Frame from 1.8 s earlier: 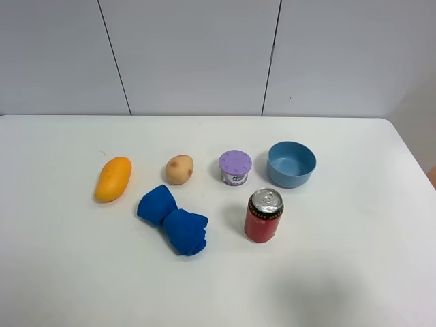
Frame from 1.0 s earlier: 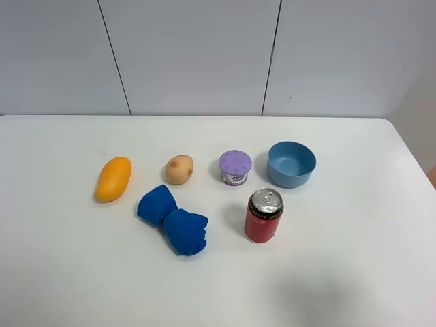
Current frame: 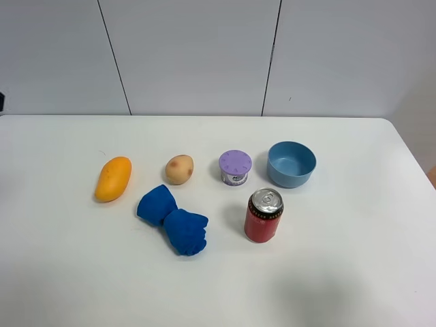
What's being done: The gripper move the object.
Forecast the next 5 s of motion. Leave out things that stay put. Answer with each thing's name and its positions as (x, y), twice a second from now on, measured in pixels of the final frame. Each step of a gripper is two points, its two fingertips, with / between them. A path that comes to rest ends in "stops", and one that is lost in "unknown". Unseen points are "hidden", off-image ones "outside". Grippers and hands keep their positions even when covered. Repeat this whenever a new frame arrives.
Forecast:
orange mango: (113, 179) (113, 179) (113, 179) (113, 179) (113, 179) (114, 177) (129, 130) (144, 82) (238, 96) (329, 156) (360, 183)
black robot gripper: outside (27, 117)/(74, 126) (54, 140)/(96, 147) (80, 162)/(117, 169) (96, 168)/(131, 173) (99, 181)/(133, 187) (113, 132)/(149, 142) (126, 83)/(165, 97) (217, 99)/(261, 122) (308, 159)/(351, 187) (342, 185)/(375, 212)

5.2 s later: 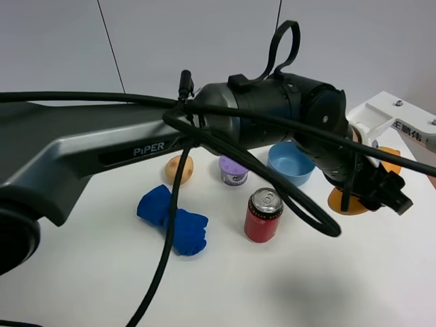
orange mango: (364, 181) (348, 189) (332, 197) (318, 203) (311, 205) (305, 206) stops
black robot gripper: (346, 183)/(376, 208) (332, 190)/(359, 213) (318, 197)/(342, 218) (306, 202)/(327, 222) (299, 203)/(321, 223) (293, 203)/(315, 223) (298, 191)/(326, 213) (279, 10)/(320, 42) outside outside outside

